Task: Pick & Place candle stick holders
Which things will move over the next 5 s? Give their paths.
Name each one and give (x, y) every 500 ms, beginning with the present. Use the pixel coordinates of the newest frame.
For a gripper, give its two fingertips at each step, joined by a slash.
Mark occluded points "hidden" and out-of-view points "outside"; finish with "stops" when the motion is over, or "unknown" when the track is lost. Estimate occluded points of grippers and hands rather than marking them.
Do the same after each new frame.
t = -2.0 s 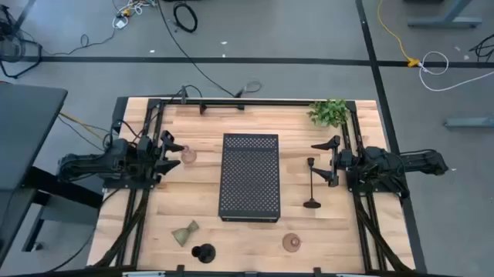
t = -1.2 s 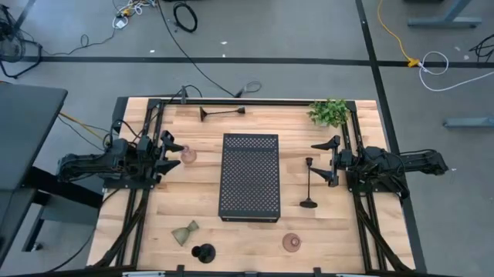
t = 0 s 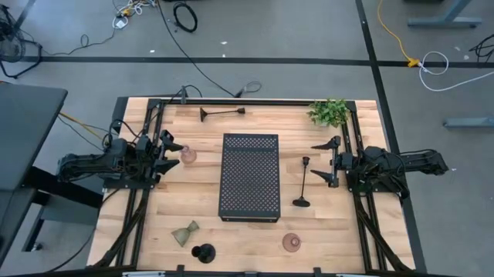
robot's right gripper: (309, 169)/(311, 147) (312, 163)/(315, 141) (319, 157)/(317, 139) (323, 160)/(317, 143) (303, 162)/(306, 159) (301, 184)/(314, 184) (299, 182)/(311, 182) (298, 173)/(307, 172) (301, 173)/(310, 173) (305, 174)/(307, 174) (305, 173)/(305, 173)

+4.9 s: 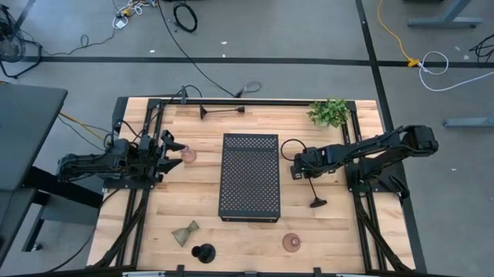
black thin-stemmed candlestick holder: (312, 184) (313, 184) (312, 182) (315, 177) (310, 146) (288, 138) (266, 130) (255, 129) (249, 133) stops
robot's right gripper: (305, 174)/(305, 174) (305, 173)/(305, 173) (304, 173)/(305, 172) (309, 165)/(309, 165) (302, 131)/(302, 131) (277, 125)/(277, 125) (258, 119)/(258, 119) (248, 118)/(248, 118) (243, 124)/(243, 124) (242, 127)/(242, 127) (241, 128)/(241, 127)

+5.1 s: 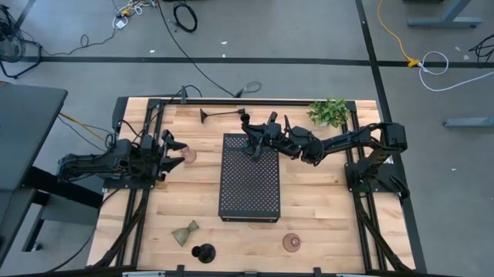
robot's left gripper: (188, 146)/(186, 158) (188, 146)/(186, 158) (187, 145)/(185, 157) (187, 133)/(189, 143) (189, 115)/(197, 125) (204, 106)/(210, 115) (214, 102)/(218, 112) (207, 105)/(211, 115) (203, 110)/(208, 119) (207, 115)/(211, 123) (221, 119)/(224, 125)
robot's right gripper: (241, 127)/(242, 126) (241, 131)/(242, 129) (244, 132)/(247, 126) (256, 136)/(260, 125) (264, 145)/(268, 135) (267, 157)/(271, 147) (268, 168)/(271, 157) stops

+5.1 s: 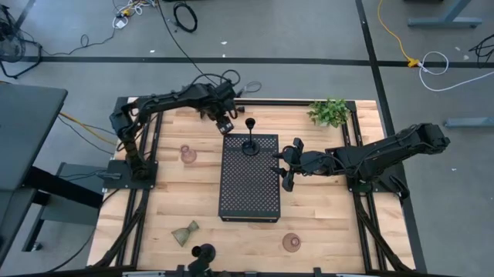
black thin-stemmed candlestick holder: (222, 110) (222, 108) (222, 108) (222, 109) (222, 108) (221, 111) (221, 110) (220, 108) (220, 108) (219, 100) (216, 92)
robot's left gripper: (221, 117)/(225, 124) (217, 110)/(222, 117) (212, 106)/(217, 112) (212, 113)/(216, 120) (211, 115)/(214, 122) (212, 112)/(214, 119) (213, 112)/(216, 119) (213, 119)/(213, 119) (210, 121)/(210, 121) (211, 109)/(211, 109) (207, 98)/(207, 98)

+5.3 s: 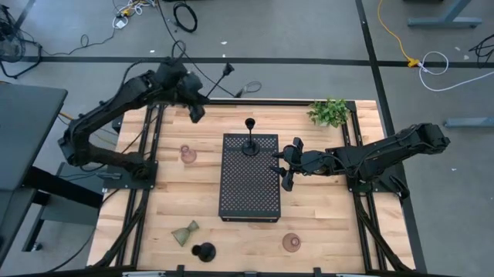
black thin-stemmed candlestick holder: (214, 87) (204, 110) (203, 128) (208, 132) (212, 136) (217, 138) (222, 138) (227, 138) (232, 138) stops
robot's left gripper: (210, 102)/(210, 102) (208, 120)/(208, 120) (211, 135)/(211, 135) (214, 140)/(214, 140) (221, 142)/(221, 142) (226, 142)/(226, 142) (237, 142)/(237, 142) (237, 143)/(237, 143) (239, 143)/(239, 143) (241, 141)/(241, 142) (240, 137)/(240, 143)

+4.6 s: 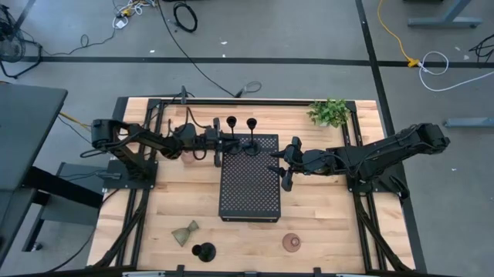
robot's left gripper: (240, 141)/(241, 142) (240, 137)/(240, 144) (238, 132)/(239, 146) (222, 137)/(221, 151) (201, 170)/(191, 183) (198, 188)/(188, 201) (195, 203)/(185, 216) (198, 214)/(188, 228) (192, 222)/(182, 236) (195, 229)/(185, 244) (199, 237)/(189, 252)

